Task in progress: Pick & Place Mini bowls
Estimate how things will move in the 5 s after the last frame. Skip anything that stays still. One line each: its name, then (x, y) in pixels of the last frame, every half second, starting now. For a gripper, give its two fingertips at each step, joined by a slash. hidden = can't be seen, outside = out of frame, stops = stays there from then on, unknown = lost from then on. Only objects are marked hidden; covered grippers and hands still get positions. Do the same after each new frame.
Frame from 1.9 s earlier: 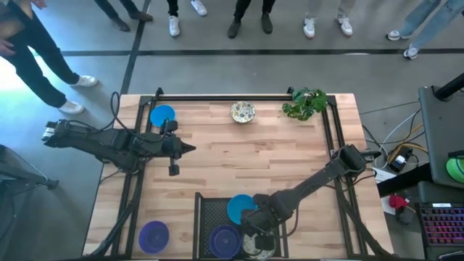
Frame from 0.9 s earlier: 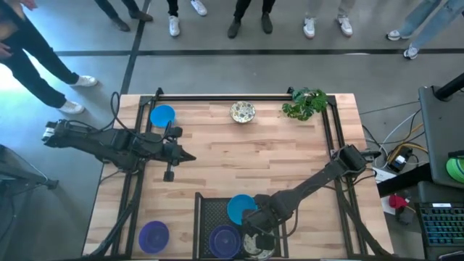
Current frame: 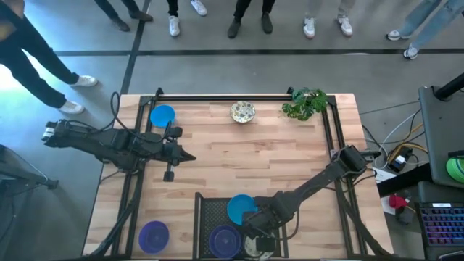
robot's left gripper: (195, 158)/(195, 158) (195, 158)/(195, 158) (195, 158)/(195, 158) (193, 153)/(193, 153) (180, 131)/(180, 131) (168, 112)/(168, 112) (169, 110)/(169, 110) (171, 113)/(173, 114) (173, 115)/(175, 117) stops
robot's right gripper: (257, 232)/(257, 229) (256, 233)/(256, 227) (253, 228)/(253, 225) (243, 190)/(243, 190) (240, 156)/(240, 156) (240, 146)/(240, 146) stops

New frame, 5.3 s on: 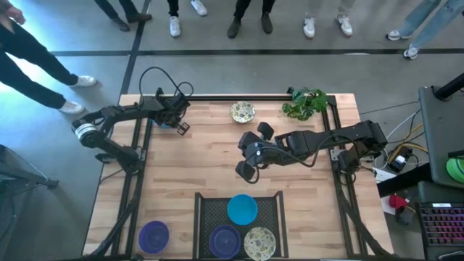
light blue bowl: (165, 116) (176, 113) (190, 111) (211, 131) (227, 157) (238, 185) (245, 204) (244, 207) stops
robot's left gripper: (173, 119)/(174, 119) (176, 117)/(176, 117) (192, 119)/(192, 119) (211, 145)/(211, 145) (224, 170)/(224, 170) (228, 204)/(228, 204) (239, 221)/(239, 221) stops
robot's right gripper: (239, 147)/(239, 147) (239, 147)/(239, 147) (239, 147)/(239, 147) (241, 147)/(241, 147) (248, 162)/(248, 162) (262, 174)/(262, 174) (269, 188)/(269, 187) (271, 189)/(271, 189) (274, 197)/(274, 197) stops

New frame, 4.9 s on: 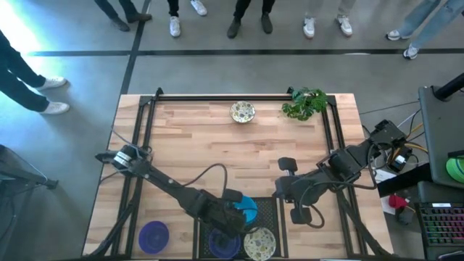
robot's left gripper: (239, 220)/(238, 223) (241, 220)/(240, 220) (240, 221)/(240, 221) (239, 222)/(239, 222) (231, 208)/(231, 208) (208, 193)/(208, 193) (185, 191)/(185, 191) (162, 202)/(162, 202) (157, 214)/(157, 214) (154, 214)/(153, 215) (159, 219)/(157, 223)
robot's right gripper: (273, 197)/(273, 197) (273, 197)/(273, 197) (273, 197)/(273, 197) (273, 197)/(273, 197) (273, 197)/(273, 197) (272, 194)/(272, 194) (266, 191)/(266, 191) (262, 193)/(262, 193) stops

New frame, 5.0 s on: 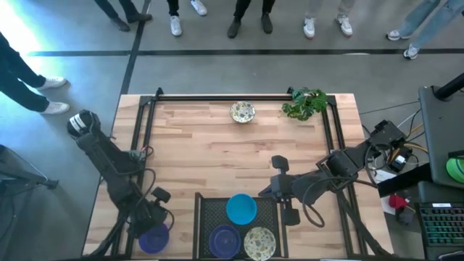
purple bowl: (154, 237) (154, 237) (151, 234) (150, 237) (158, 236) (172, 228) (188, 227) (204, 226) (220, 225) (221, 233) (221, 238)
robot's left gripper: (159, 219)/(157, 223) (160, 220)/(158, 224) (158, 218)/(157, 220) (157, 223)/(157, 223) (162, 226)/(162, 226) (175, 211)/(175, 211) (193, 191)/(193, 191) (214, 190)/(214, 190) (226, 207)/(226, 207) (227, 219)/(227, 219) (228, 220)/(228, 220)

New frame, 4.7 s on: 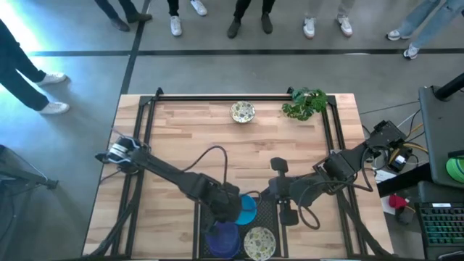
robot's left gripper: (228, 219)/(228, 219) (227, 222)/(227, 222) (228, 223)/(227, 224) (230, 222)/(227, 226) (233, 223)/(230, 226) (230, 227)/(230, 227) (230, 227)/(230, 227) (231, 224)/(231, 224) (236, 209)/(236, 209) (228, 186)/(228, 186) (214, 171)/(214, 171)
robot's right gripper: (260, 196)/(260, 196) (260, 196)/(260, 196) (260, 196)/(260, 196) (260, 196)/(260, 196) (260, 196)/(260, 196) (260, 196)/(260, 196) (260, 196)/(260, 196) (260, 196)/(260, 196) (260, 195)/(260, 195) (253, 169)/(253, 169) (257, 125)/(257, 125)

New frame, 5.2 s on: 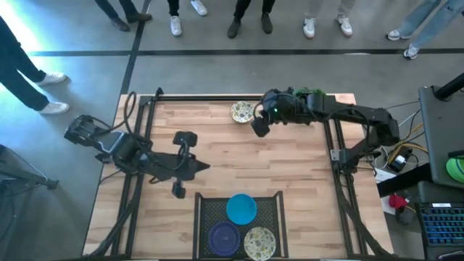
robot's left gripper: (210, 166)/(210, 166) (203, 159)/(203, 159) (202, 159)/(202, 159) (201, 159)/(201, 159) stops
robot's right gripper: (260, 114)/(260, 114) (257, 107)/(262, 104) (254, 108)/(261, 106) (251, 110)/(258, 108) (251, 108)/(257, 106) (244, 115)/(249, 112) (249, 134)/(249, 129) (244, 133)/(243, 127) (244, 127)/(244, 122) stops

